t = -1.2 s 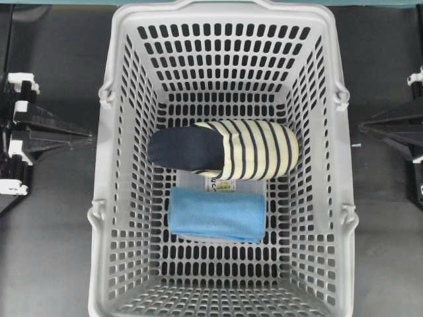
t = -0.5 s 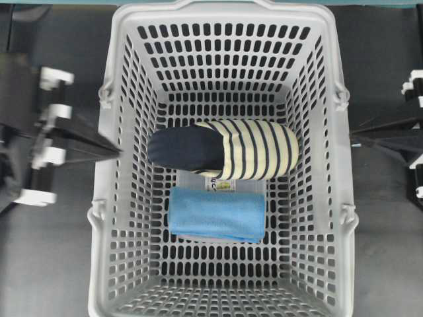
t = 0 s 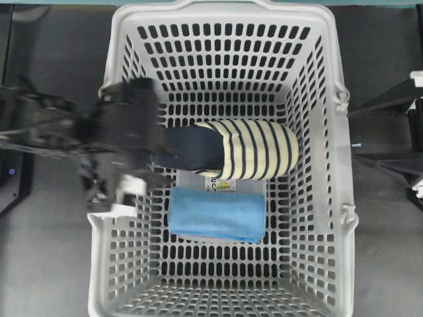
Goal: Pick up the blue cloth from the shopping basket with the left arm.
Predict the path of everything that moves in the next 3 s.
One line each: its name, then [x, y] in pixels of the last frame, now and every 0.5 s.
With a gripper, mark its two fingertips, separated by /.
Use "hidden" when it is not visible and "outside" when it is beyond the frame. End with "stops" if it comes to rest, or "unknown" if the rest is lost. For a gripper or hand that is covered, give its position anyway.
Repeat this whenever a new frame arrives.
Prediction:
blue cloth: [217, 215] [217, 215] [216, 216] [217, 217] [222, 205] [228, 193] [231, 186]
robot's left gripper: [193, 150]/[188, 185] [242, 178]/[235, 229] [238, 189]/[235, 236] [232, 207]/[231, 217] [257, 198]/[256, 209] [258, 173]/[258, 186] [258, 174]/[258, 187]

